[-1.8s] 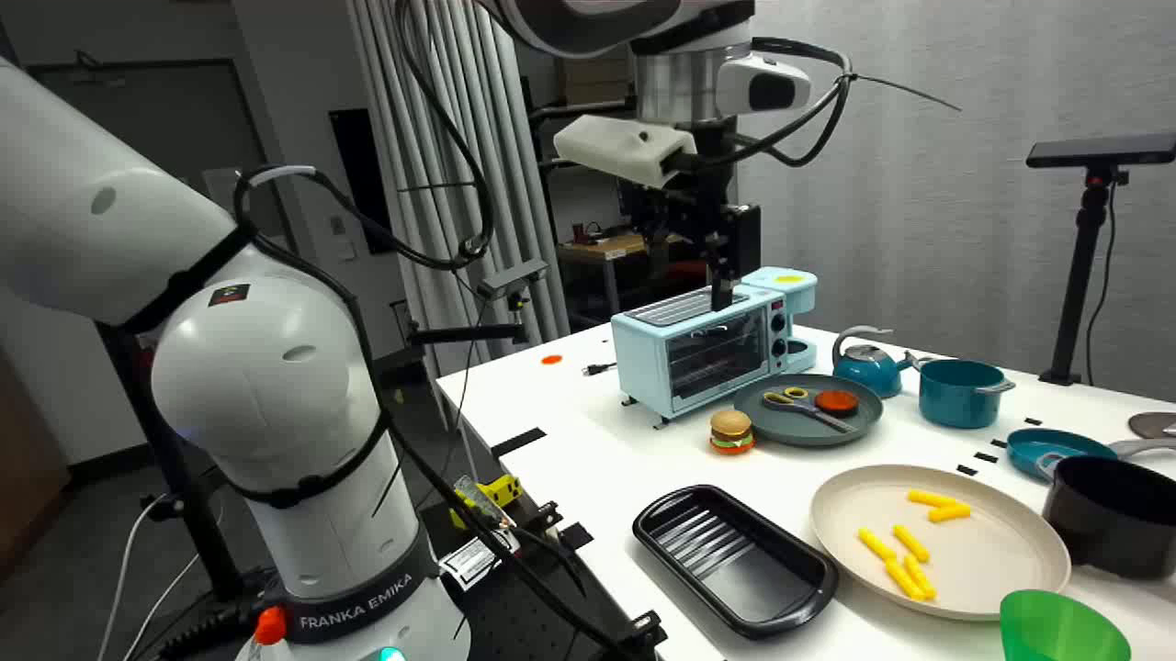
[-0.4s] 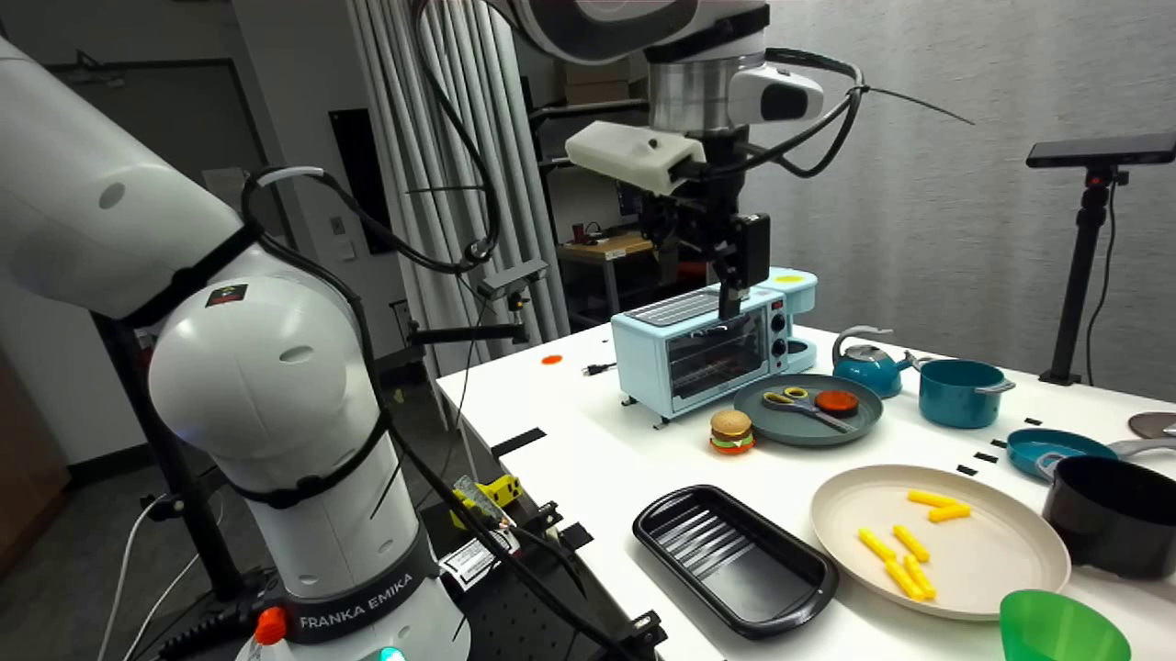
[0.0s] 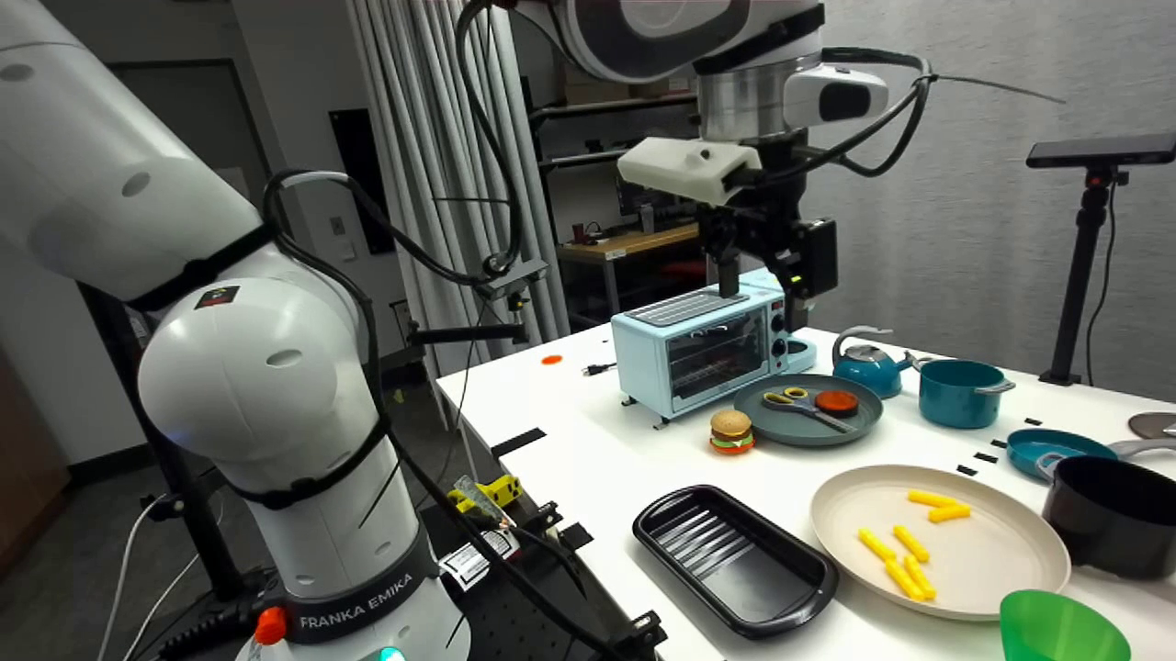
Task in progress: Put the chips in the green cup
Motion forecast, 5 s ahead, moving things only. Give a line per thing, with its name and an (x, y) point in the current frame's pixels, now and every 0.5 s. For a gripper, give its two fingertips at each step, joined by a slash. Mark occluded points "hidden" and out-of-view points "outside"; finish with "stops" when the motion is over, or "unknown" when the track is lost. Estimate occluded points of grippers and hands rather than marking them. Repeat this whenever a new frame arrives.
gripper: (797, 328)/(735, 298) (864, 354)/(795, 325) (866, 362)/(798, 331) (892, 398)/(824, 362) (920, 418)/(843, 384) (936, 428)/(854, 396) (933, 430)/(850, 399) (941, 452)/(850, 426) (936, 471)/(849, 451) (937, 471)/(849, 451) (968, 495)/(877, 486)

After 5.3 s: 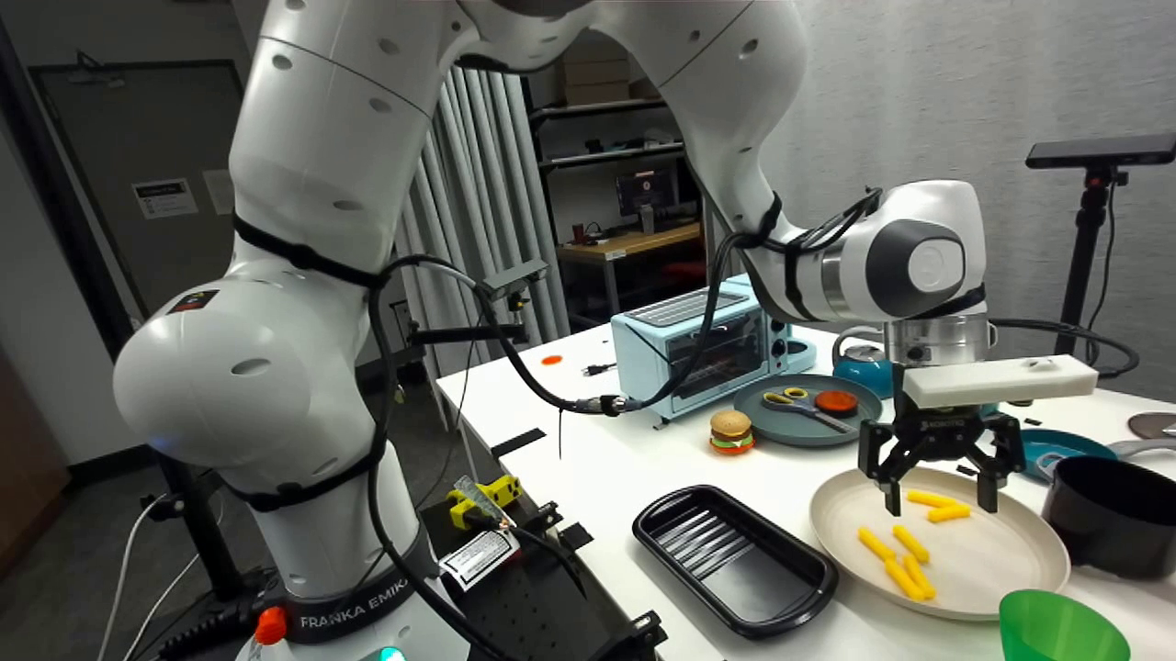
yellow toy chip: (876, 543) (876, 543) (876, 543) (876, 543) (877, 545) (882, 546) (903, 539) (943, 523) (996, 514) (1045, 536) (1060, 574)
yellow toy chip: (911, 543) (911, 543) (911, 543) (911, 543) (909, 544) (903, 545) (914, 540) (954, 523) (1013, 515) (1067, 540) (1083, 580)
gripper: (985, 508)/(898, 512) (964, 514)/(889, 525) (946, 522)/(874, 533) (928, 538)/(859, 548) (921, 546)/(855, 556) (910, 550)/(881, 555) (914, 549)/(893, 553) (962, 526)/(937, 530) (1023, 512)/(993, 517) (1090, 546)/(1052, 550) (1099, 587)/(1059, 589)

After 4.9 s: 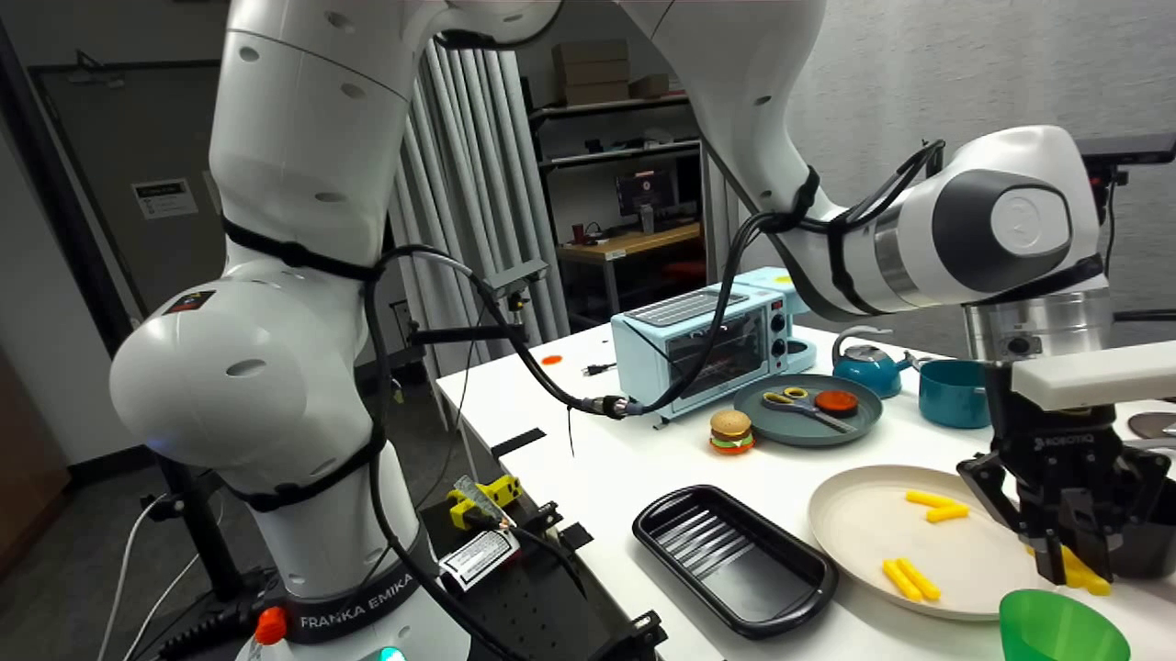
yellow toy chip: (1060, 564) (1060, 603) hidden hidden hidden hidden hidden hidden hidden hidden hidden
yellow toy chip: (1080, 569) (1091, 609) hidden hidden hidden hidden hidden hidden hidden hidden hidden
yellow toy chip: (902, 580) (902, 580) (902, 580) (902, 580) (902, 580) (902, 580) (902, 580) (902, 581) (902, 582) (918, 579) (931, 581)
yellow toy chip: (919, 578) (919, 578) (919, 578) (919, 578) (919, 578) (919, 578) (919, 578) (918, 579) (917, 582) (933, 582) (944, 583)
gripper: (1097, 578)/(1058, 580) (1109, 604)/(1065, 605) (1144, 597)/(1030, 602) (1086, 542)/(982, 554) (1022, 525)/(935, 540) (972, 546)/(894, 560) (954, 561)/(879, 573) (944, 570)/(872, 582) (947, 570)/(876, 581) (951, 578)/(908, 586) (948, 582)/(927, 586)

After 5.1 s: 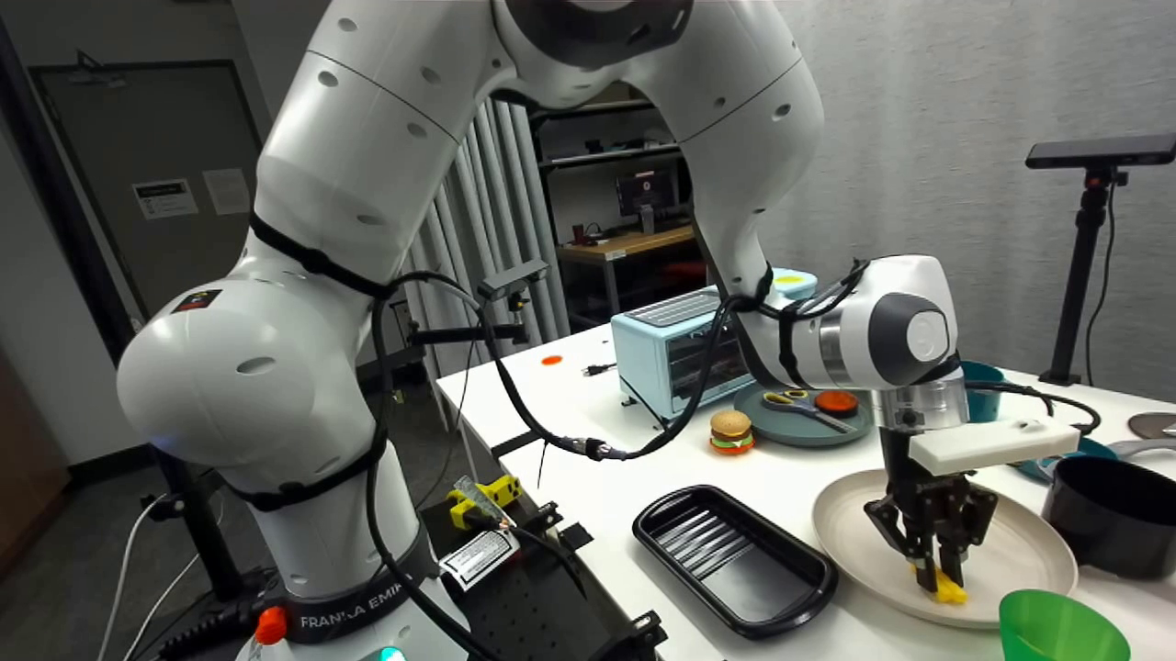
yellow toy chip: (933, 582) (968, 548) (1015, 535) (1060, 557) (1071, 603) (1053, 650) stops
yellow toy chip: (946, 584) (981, 551) (1030, 537) (1078, 560) (1097, 591) hidden hidden hidden hidden hidden hidden
gripper: (951, 582)/(930, 586) (983, 553)/(961, 558) (1035, 531)/(1011, 537) (1087, 557)/(1057, 562) (1098, 595)/(1065, 599) (1110, 589)/(1029, 598) (1095, 541)/(988, 556) (1049, 494)/(957, 510) (1013, 478)/(931, 490) (1001, 476)/(918, 480) (998, 477)/(915, 480)

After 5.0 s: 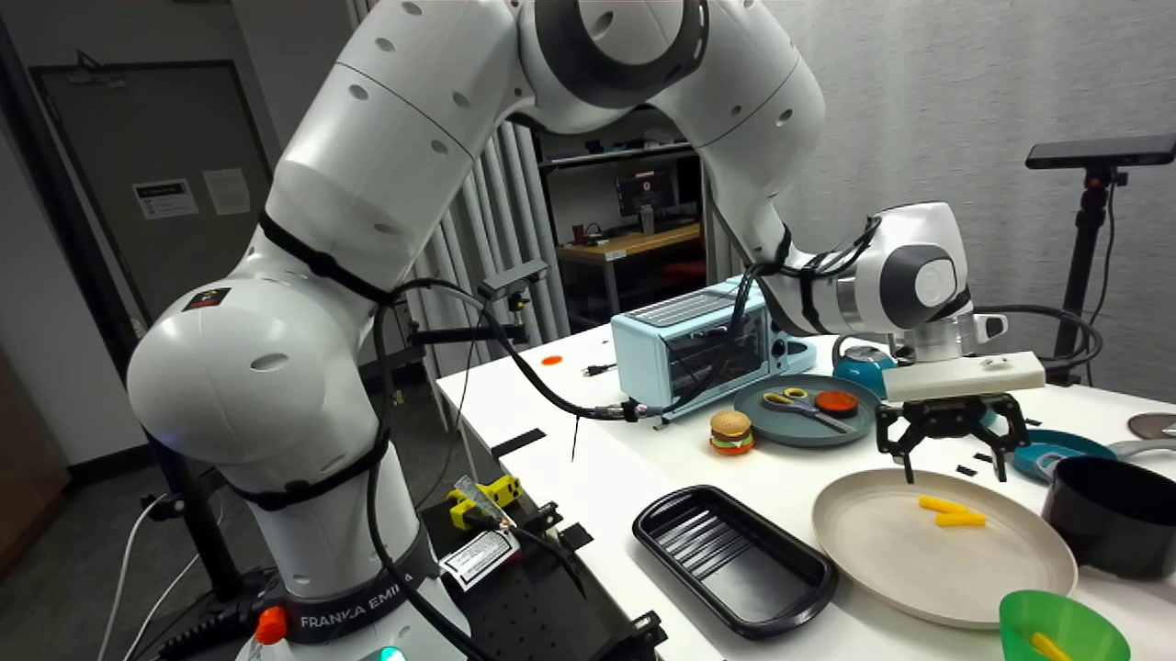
gripper: (998, 477)/(915, 480) (1000, 478)/(916, 478) (1003, 492)/(920, 482) (992, 513)/(918, 494) (982, 515)/(917, 489) (986, 515)/(927, 483) (998, 535)/(940, 499) (1004, 541)/(957, 510) (1001, 537)/(949, 503) stops

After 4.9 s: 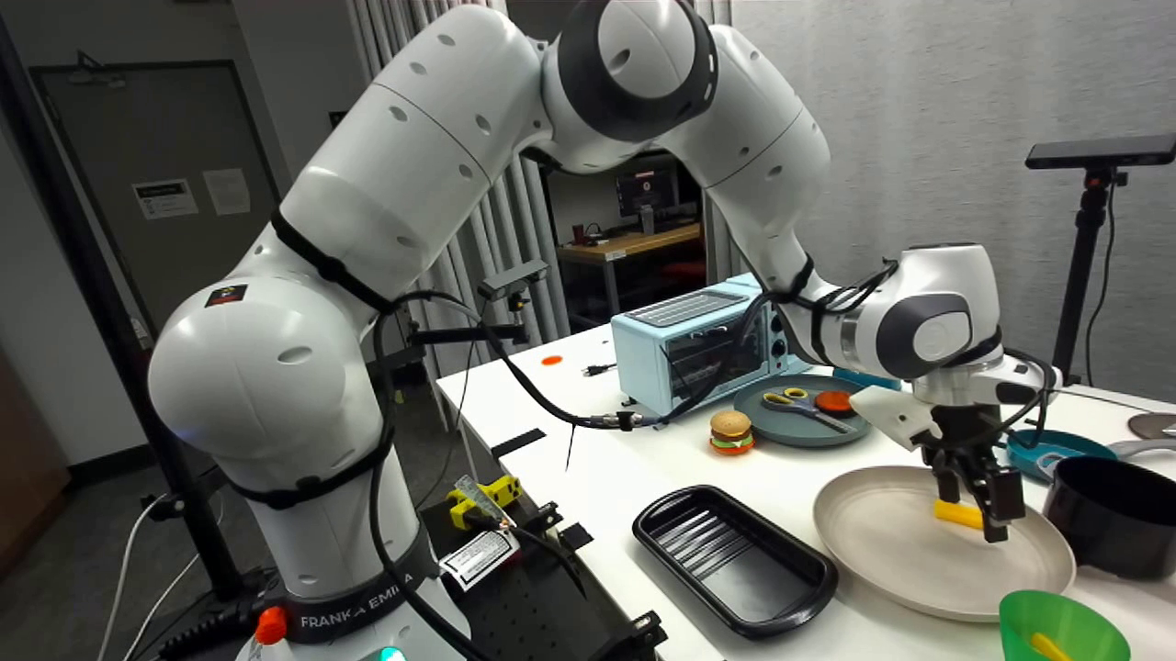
yellow toy chip: (959, 510) (965, 513) (970, 518) (970, 506) (970, 494) (1009, 511) (1046, 533) (1067, 570) (1066, 586) (1043, 583) (1055, 648)
yellow toy chip: (959, 518) (963, 520) (968, 525) (968, 512) (968, 499) (1007, 518) (1044, 540) (1067, 579) (1080, 619) (1058, 648) hidden
gripper: (995, 537)/(952, 502) (987, 534)/(962, 511) (985, 529)/(973, 518) (982, 519)/(970, 508) (985, 504)/(971, 494) (1027, 518)/(1008, 507) (1072, 546)/(1048, 534) (1101, 588)/(1073, 574) (1113, 611)/(1070, 588) (1134, 613)/(1038, 565) (1135, 612)/(1036, 563)

